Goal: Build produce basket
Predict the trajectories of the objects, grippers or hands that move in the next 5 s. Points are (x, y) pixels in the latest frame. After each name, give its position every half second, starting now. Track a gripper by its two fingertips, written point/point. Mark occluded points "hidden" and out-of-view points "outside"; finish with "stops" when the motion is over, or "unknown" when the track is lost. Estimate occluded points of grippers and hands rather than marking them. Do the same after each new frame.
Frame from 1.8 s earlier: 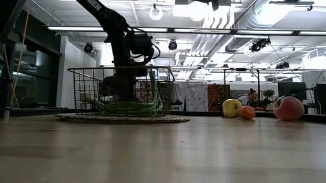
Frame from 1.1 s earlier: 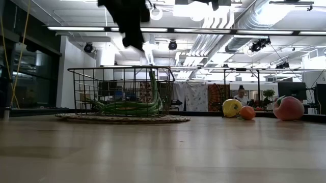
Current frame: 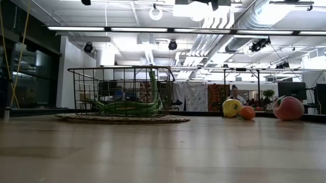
orange tangerines with leaves: (247, 113) (247, 113) (247, 113) (247, 113) (247, 113) (235, 90) (223, 67) (210, 44) (197, 16) (191, 5) (180, 18)
robot's right gripper: outside (217, 63)/(227, 66) (227, 106)/(236, 104) (230, 114)/(234, 111) (233, 119)/(235, 117) (233, 119)/(233, 119) (224, 103)/(224, 103) (197, 37)/(197, 37) outside stops

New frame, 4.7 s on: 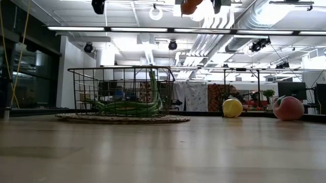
orange tangerines with leaves: (191, 5) (173, 27) (155, 50) (144, 77) (142, 97) (140, 104) stops
robot's right gripper: outside outside (149, 13)/(149, 13) (136, 75)/(136, 75) (137, 87)/(137, 87) (135, 77)/(142, 80) (172, 42)/(176, 47) outside/(200, 5) outside stops

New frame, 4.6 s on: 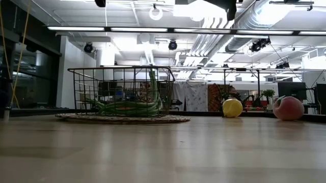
robot's right gripper: outside outside outside/(201, 1) outside outside/(310, 23) outside outside outside outside outside outside

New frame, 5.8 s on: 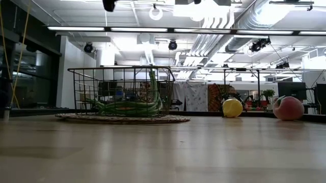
robot's left gripper: outside outside outside outside (124, 1)/outside outside outside outside outside outside outside
robot's right gripper: outside outside outside outside outside outside/(203, 9) outside outside outside outside/(199, 3) outside/(199, 3)

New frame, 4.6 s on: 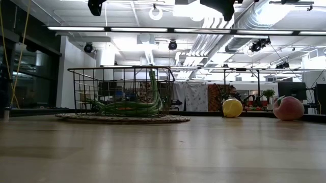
golden yellow pear: hidden hidden (130, 66) (129, 80) (129, 94) (134, 102) (134, 104) stops
robot's left gripper: outside (125, 11)/(128, 1) (127, 71)/(133, 67) (124, 94)/(132, 91) (122, 96)/(133, 92) (126, 81)/(138, 74) (124, 52)/(135, 43) (134, 10)/outside outside outside outside
robot's right gripper: outside/(199, 3) outside/(199, 3) outside/(200, 6) outside/(200, 7) outside/(200, 7) outside/(200, 7) outside/(200, 7) outside/(200, 7) outside/(200, 4) outside/(199, 1) (208, 22)/(220, 36)

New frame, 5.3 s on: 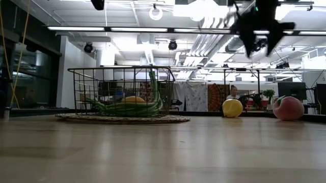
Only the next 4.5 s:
pink peach: (288, 108) (288, 108) (288, 108) (288, 108) (288, 108) (288, 108) (289, 108) (290, 108) (282, 97) (242, 54)
robot's right gripper: (250, 59)/(268, 57) (281, 89)/(303, 81) (278, 92)/(301, 85) (277, 91)/(299, 83) (272, 94)/(293, 89) (274, 99)/(295, 96) (279, 112)/(298, 106) (283, 113)/(299, 107) (277, 100)/(290, 95) (234, 51)/(245, 57)

